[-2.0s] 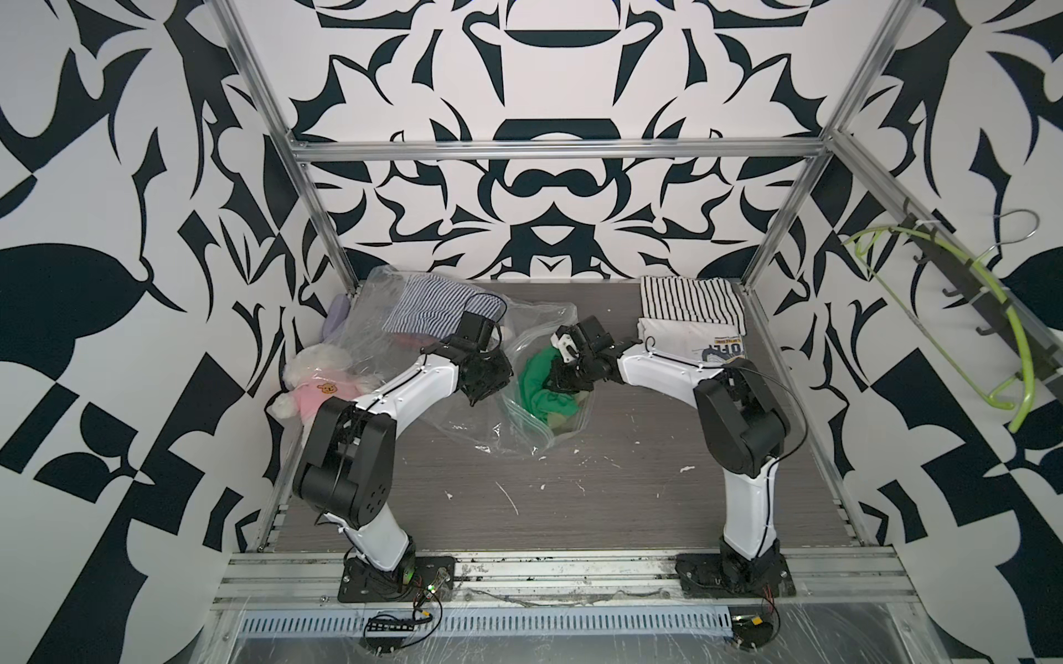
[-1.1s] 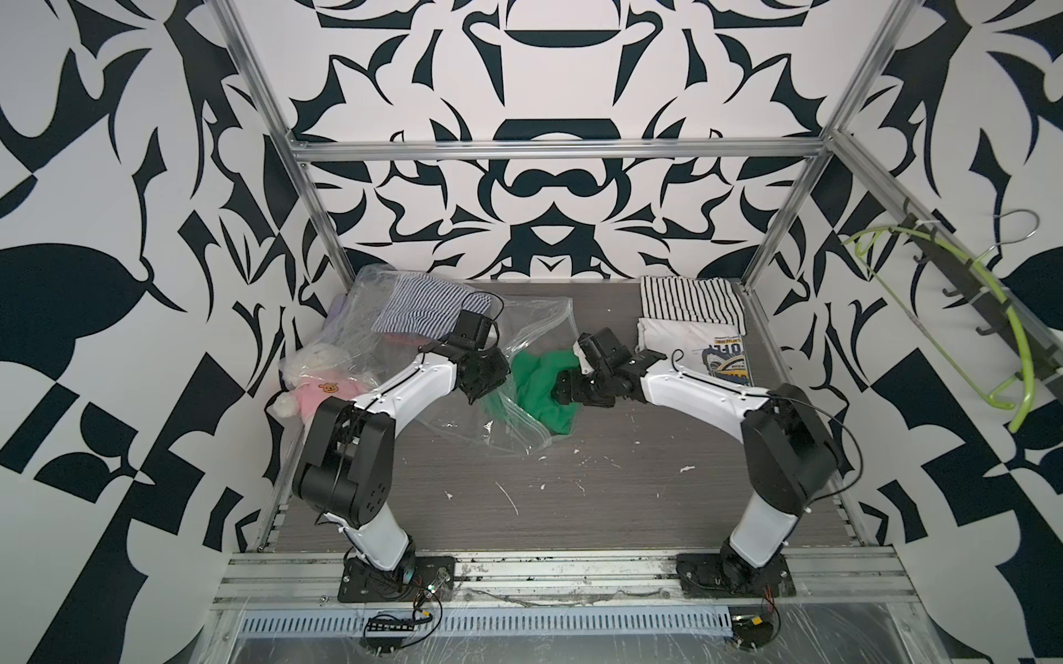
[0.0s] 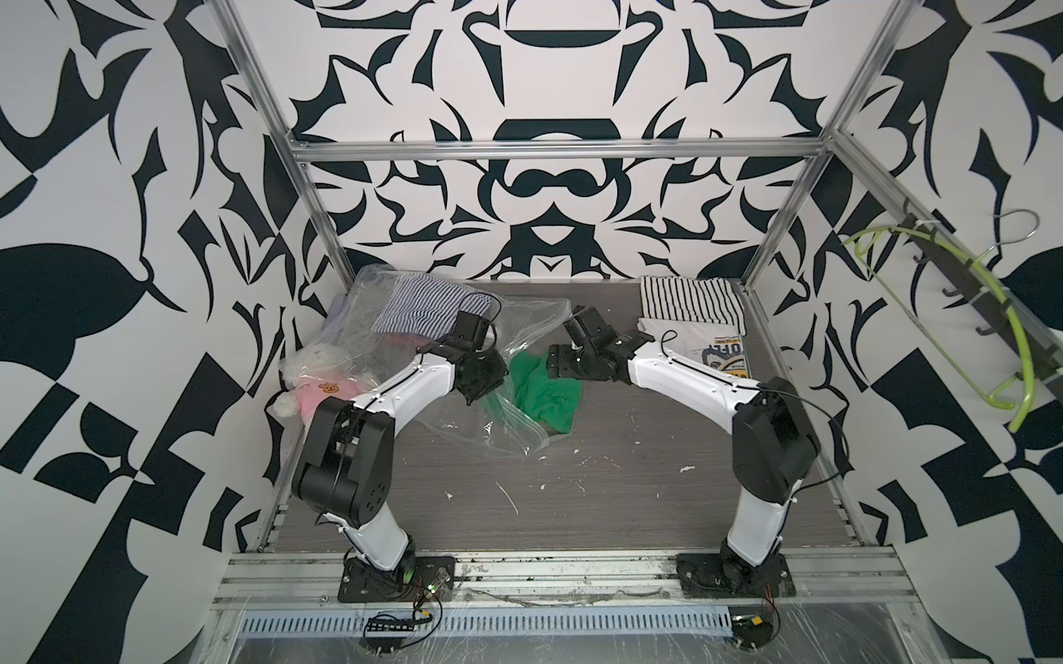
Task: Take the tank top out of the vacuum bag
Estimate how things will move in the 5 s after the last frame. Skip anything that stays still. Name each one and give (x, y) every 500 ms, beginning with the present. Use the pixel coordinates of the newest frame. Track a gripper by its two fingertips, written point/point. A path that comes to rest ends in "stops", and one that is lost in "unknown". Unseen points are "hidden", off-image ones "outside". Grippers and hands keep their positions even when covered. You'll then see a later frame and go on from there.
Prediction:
bright green garment: (543, 390) (543, 390) (543, 388) (554, 385) (580, 388) (631, 400) (654, 422) (676, 445) (674, 452) (666, 455) (673, 448)
olive printed tank top: (528, 395) (528, 395) (529, 396) (535, 397) (547, 397) (557, 397) stops
robot's right gripper: (547, 364)/(581, 367) (543, 365)/(571, 367) (548, 365)/(551, 365) (551, 364)/(553, 364) (591, 362)/(593, 363) (666, 387)/(668, 388) (693, 396)/(736, 411) (634, 423)/(648, 423) (619, 452)/(637, 449) (645, 448)/(681, 463) (668, 444)/(700, 457)

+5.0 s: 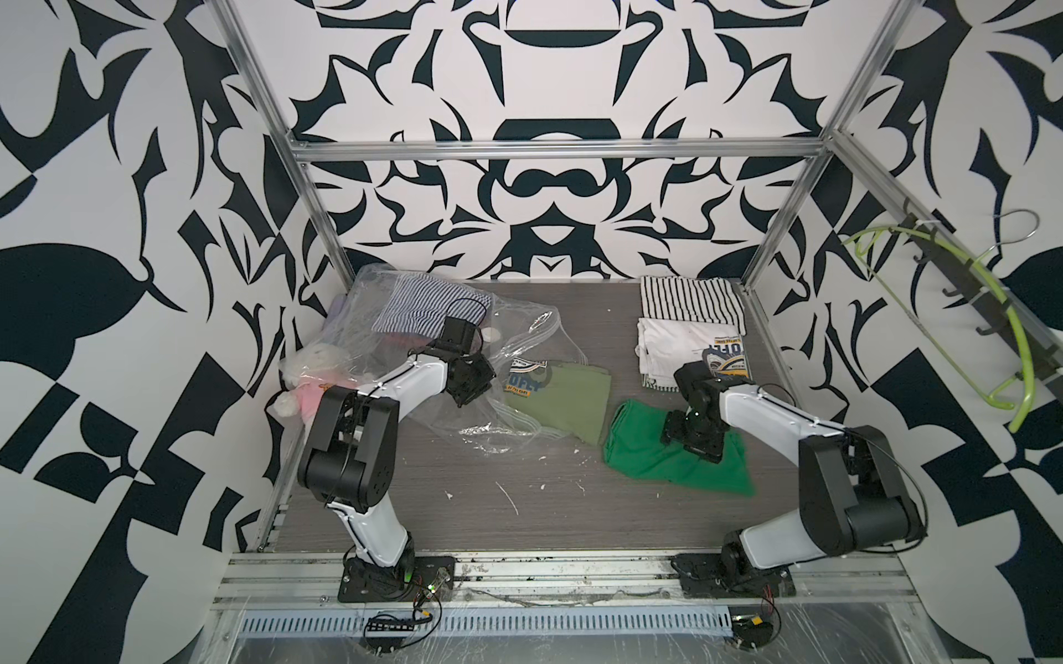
bright green garment: (673, 448) (683, 440) (686, 436) (694, 430) (700, 433) (697, 436) (693, 422) stops
olive printed tank top: (558, 397) (558, 397) (558, 397) (558, 397) (558, 397) (558, 397) (558, 397) (558, 397) (555, 397) (561, 394) (598, 388)
robot's right gripper: (668, 444)/(700, 457) (677, 415)/(703, 436) (689, 443)/(699, 456) (708, 429)/(717, 439) (721, 419)/(733, 435) (664, 439)/(673, 446) (643, 396)/(652, 404) (617, 380)/(642, 394) (576, 405)/(592, 412) (579, 399)/(581, 399) (613, 381)/(615, 381)

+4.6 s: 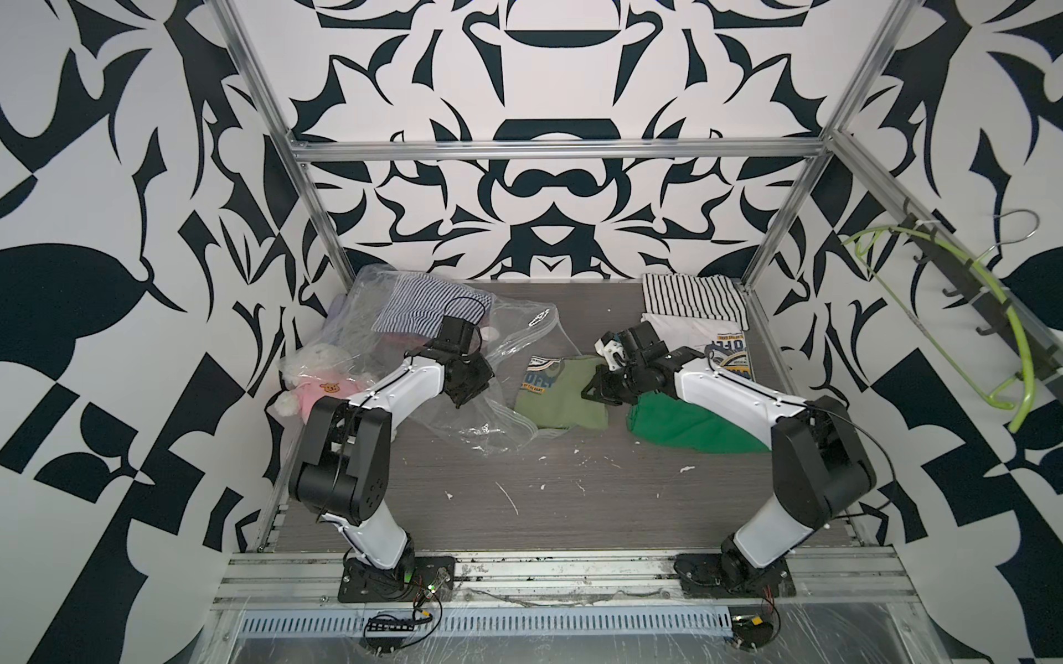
olive printed tank top: (563, 393) (606, 387) (642, 383) (661, 381) (679, 386) (695, 395) (703, 399) stops
robot's left gripper: (486, 384)/(487, 384) (487, 387)/(487, 386) (487, 387)/(488, 386) (487, 387)/(488, 387) (488, 387)/(488, 387) (488, 387)/(489, 387) (489, 387)/(489, 387) (490, 387)/(490, 386) (503, 378)/(503, 378) (529, 361)/(530, 360) (534, 362)/(535, 362)
robot's right gripper: (584, 395)/(586, 396) (624, 377)/(626, 377) (657, 378)/(659, 378) (667, 374)/(670, 374) (700, 375)/(703, 375) (722, 393)/(725, 393) (715, 372)/(757, 372) (686, 393)/(713, 402) (656, 359)/(687, 368) (554, 379)/(573, 387) (539, 378)/(552, 388)

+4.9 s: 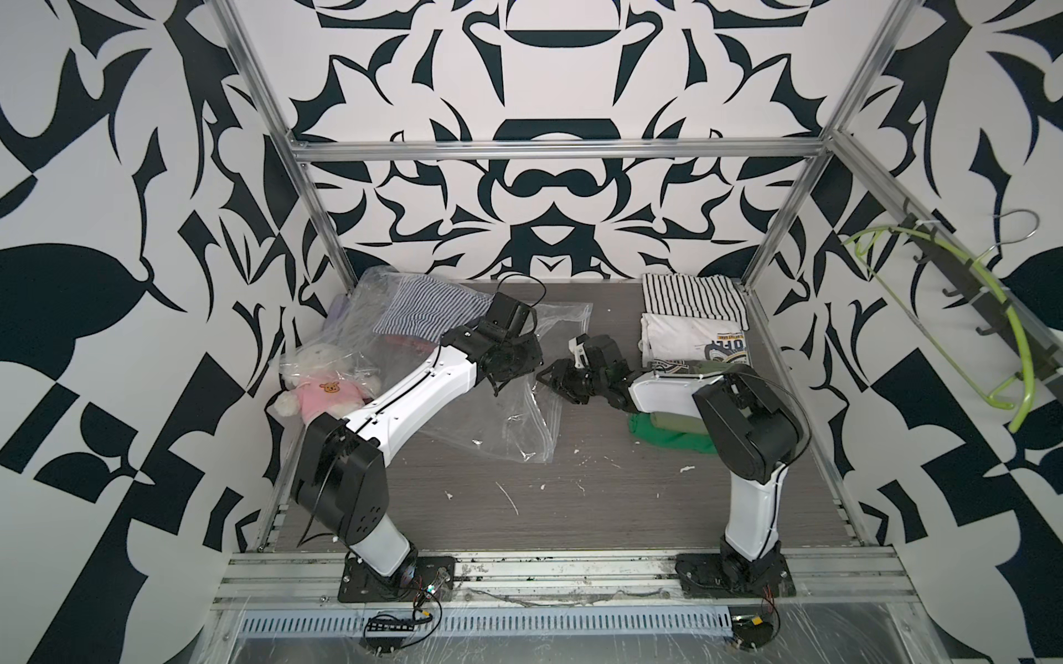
navy and white striped tank top: (433, 309) (434, 309) (435, 310) (435, 311) (435, 313) (441, 320) (467, 350) (496, 383) (508, 389) (519, 395) (522, 397)
blue garment with red trim: (432, 322) (432, 323) (433, 323) (433, 324) (433, 324) (439, 332) (463, 361) (493, 393) (506, 399) (519, 405) (522, 407)
robot's left gripper: (535, 362)/(536, 362) (533, 360)/(534, 360) (537, 359)/(537, 359) (538, 357)/(538, 357) (547, 353)/(548, 353) (552, 355)/(552, 354) (534, 350)/(534, 350) (524, 351)/(525, 351) (521, 355)/(521, 354) (521, 364)/(521, 364) (519, 390)/(519, 390)
robot's right gripper: (536, 378)/(549, 387) (545, 364)/(558, 372) (504, 383)/(516, 389) (487, 363)/(497, 371) (468, 350)/(477, 361) (474, 360)/(475, 361) (492, 393)/(492, 393) (521, 411)/(522, 411) (568, 416)/(569, 417) (565, 394)/(588, 401) (568, 392)/(586, 401)

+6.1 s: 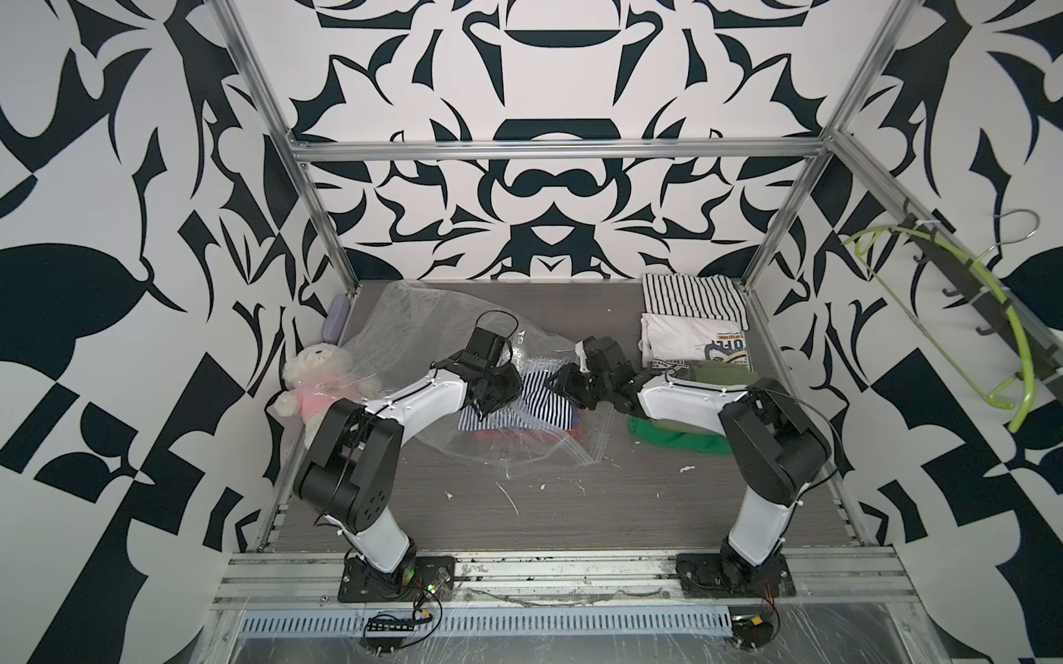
navy and white striped tank top: (522, 398) (529, 398) (537, 398) (552, 395) (582, 388) (643, 386) (685, 380) (694, 388) stops
blue garment with red trim: (522, 407) (530, 409) (538, 411) (547, 411) (556, 410) stops
robot's right gripper: (544, 384)/(555, 391) (545, 379)/(547, 379) (539, 380)/(540, 381) (597, 368)/(598, 368) (617, 366)/(619, 366) (679, 342)/(680, 342) (723, 346)/(725, 346) (734, 357)/(771, 362) (682, 369)/(717, 369) (734, 396)/(757, 416) (733, 395)/(744, 414)

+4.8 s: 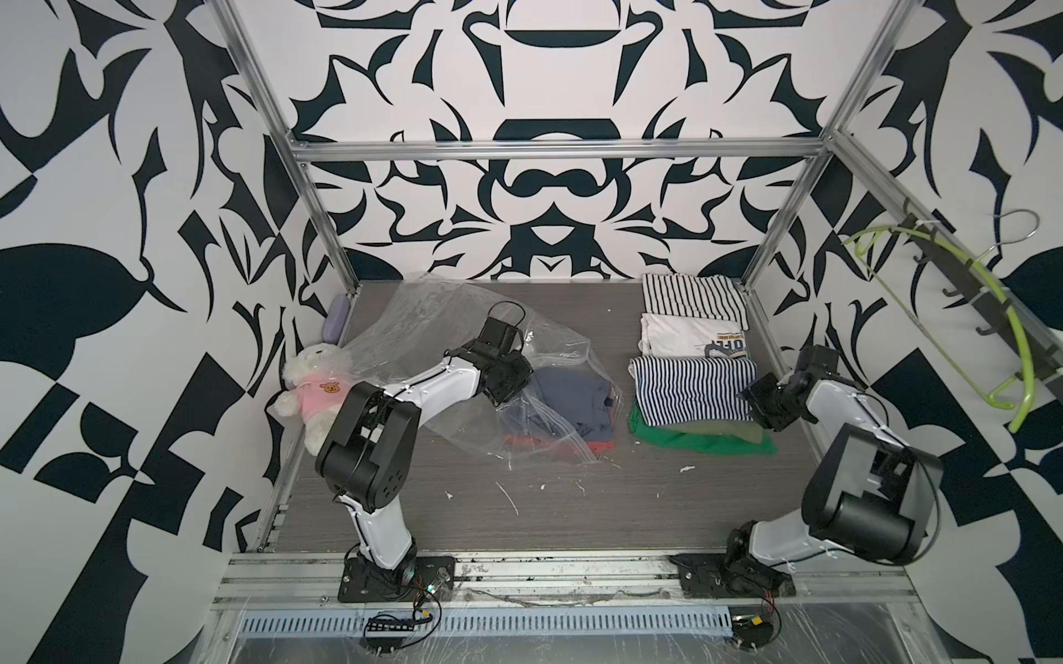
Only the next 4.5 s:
robot's right gripper: (737, 395)/(748, 412) (742, 397)/(752, 417) (739, 409)/(747, 426) (751, 412)/(751, 413) (766, 425)/(766, 426) (757, 418)/(774, 446) (654, 366)/(688, 370) (637, 370)/(655, 362) (654, 349)/(655, 348) (659, 338)/(660, 338)

